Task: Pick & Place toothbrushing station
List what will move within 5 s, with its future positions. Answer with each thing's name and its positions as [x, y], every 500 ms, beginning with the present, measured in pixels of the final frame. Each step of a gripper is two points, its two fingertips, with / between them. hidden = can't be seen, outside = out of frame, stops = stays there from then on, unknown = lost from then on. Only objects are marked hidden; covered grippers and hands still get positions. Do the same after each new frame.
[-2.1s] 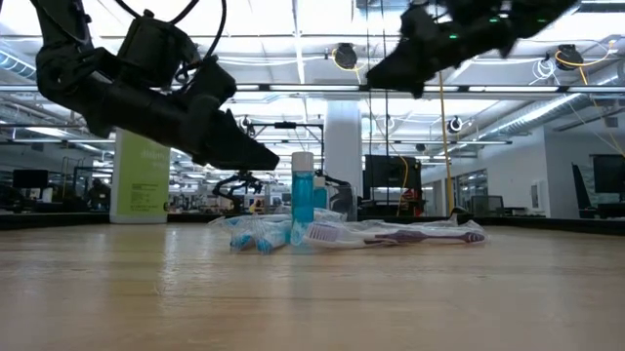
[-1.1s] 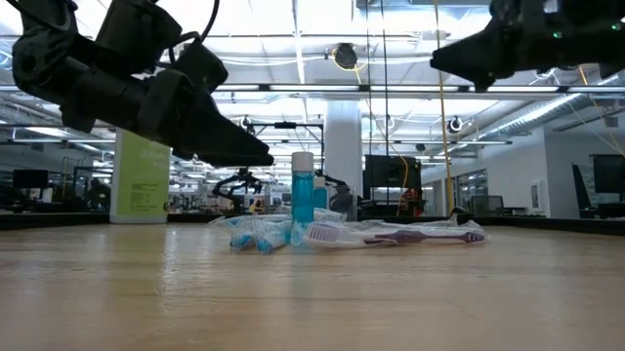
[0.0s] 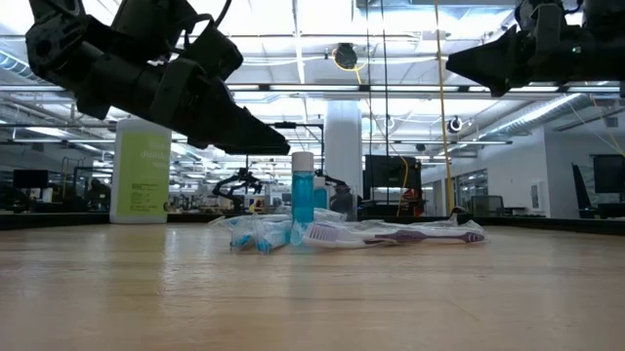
small blue mouthwash bottle: [303, 193] [303, 193] [303, 193] [304, 190] [303, 175] [291, 102] [290, 126] [296, 161] [298, 163] [303, 159] [302, 167]
robot's left gripper: [289, 149]/[282, 141] [303, 161]/[300, 152] [317, 168]/[317, 162] [317, 167]/[317, 162] [320, 144]/[320, 140] [289, 75]/[293, 72] [299, 113]/[304, 111] [299, 144]/[305, 142] [300, 147]/[307, 145] [304, 141]/[310, 139] [306, 151]/[312, 149]

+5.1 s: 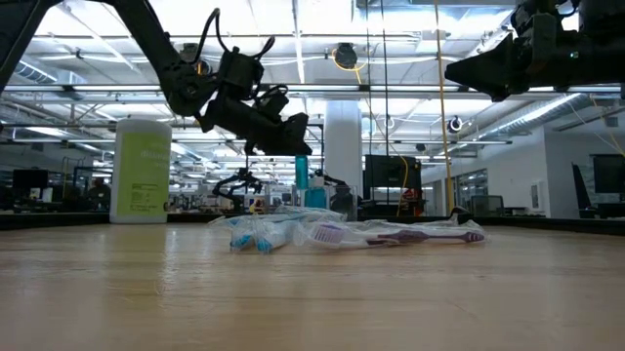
small blue mouthwash bottle: [302, 169] [305, 192] stops
robot's left gripper: [306, 152]/[312, 150] [309, 177]/[316, 176] [310, 187]/[317, 186] [312, 188]/[323, 186] [313, 167]/[324, 164] [307, 140]/[317, 135] [255, 90]/[260, 79] [228, 82]/[230, 70] [228, 88]/[230, 76] [227, 92]/[230, 81] [226, 95]/[230, 83]
robot's right gripper: [447, 69]/[445, 74] [446, 69]/[445, 74] [446, 70]/[445, 75] [446, 70]/[445, 75] [446, 74]/[445, 78] [446, 73]/[445, 78] [445, 81]/[442, 87] [384, 141]/[381, 144] [326, 216]/[321, 217] [335, 234]/[332, 230] [324, 240]/[323, 237]

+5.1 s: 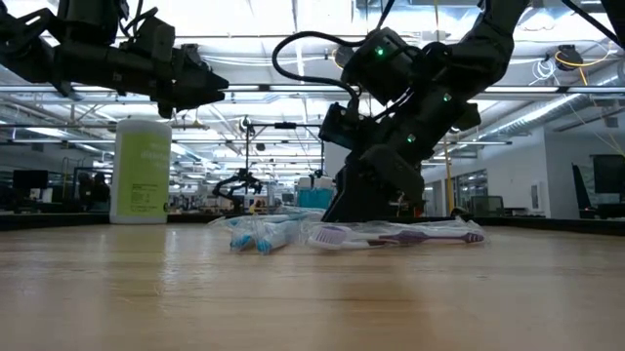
wrapped purple toothbrush: [385, 227] [365, 183] [346, 139] [338, 123] [342, 167] [345, 183] [341, 193] stops
robot's right gripper: [325, 241]/[323, 237] [316, 220]/[315, 219] [315, 85]/[315, 85] [334, 80]/[334, 80] [336, 125]/[336, 125] [337, 144]/[337, 144] [335, 144]/[339, 146] [319, 96]/[323, 105] [346, 163]/[344, 167] [348, 213]/[344, 214] [354, 220]/[350, 219]

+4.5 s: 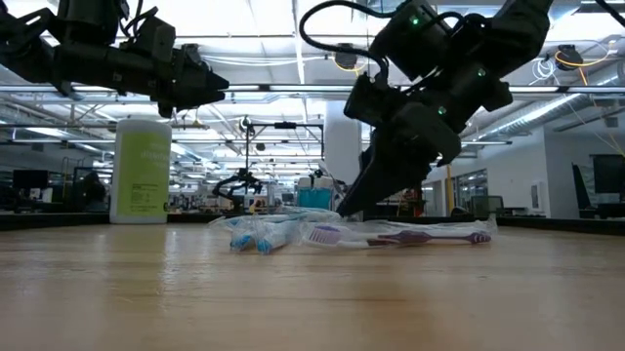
wrapped purple toothbrush: [414, 229] [414, 229] [414, 229] [406, 199] [389, 174] [361, 159] [333, 143] [335, 157] [336, 170] [338, 181] [338, 181]
robot's right gripper: [348, 213]/[344, 214] [354, 220]/[350, 219] [348, 245]/[344, 241] [347, 235]/[346, 235] [327, 134]/[327, 134] [309, 87]/[310, 87] [318, 106]/[318, 106] [317, 124]/[318, 125] [323, 143]/[324, 144] [315, 149]/[316, 150] [317, 155]/[319, 157]

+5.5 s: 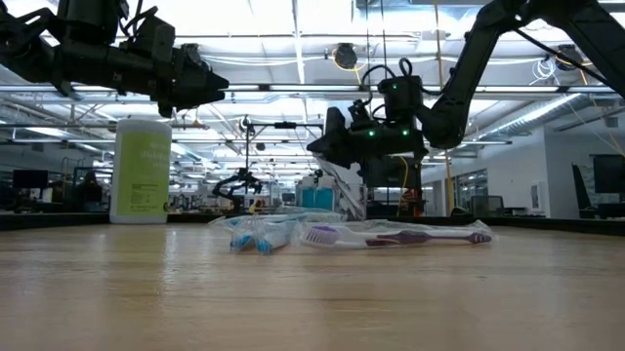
wrapped purple toothbrush: [397, 235] [397, 235] [397, 235] [397, 235] [398, 235] [399, 234] [400, 234] [407, 233] stops
robot's right gripper: [309, 148]/[314, 153] [323, 145]/[329, 148] [323, 154]/[334, 158] [331, 172]/[338, 174] [333, 153]/[338, 154] [360, 175]/[351, 175] [378, 249]/[366, 244] [365, 223]/[362, 222] [370, 225]/[363, 224] [365, 224]/[358, 222] [365, 241]/[359, 237]

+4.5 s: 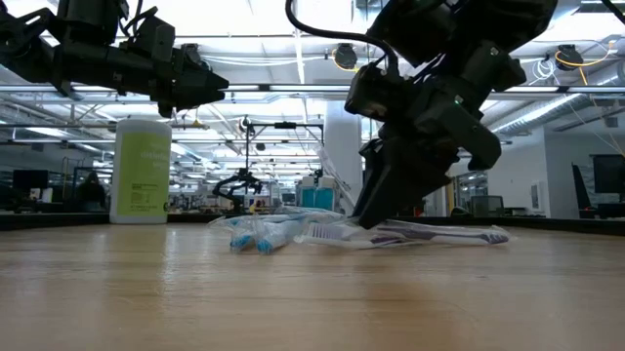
wrapped purple toothbrush: [409, 233] [411, 233] [388, 187] [364, 142] [346, 114] [345, 156] [343, 172] [340, 179] stops
robot's right gripper: [365, 224]/[358, 222] [365, 241]/[359, 237] [360, 235]/[359, 235] [325, 122]/[325, 122] [331, 79]/[332, 79] [334, 132]/[334, 132] [333, 153]/[333, 154] [333, 169]/[335, 170] [334, 172]/[336, 172] [328, 162]/[333, 164] [327, 142]/[334, 146]

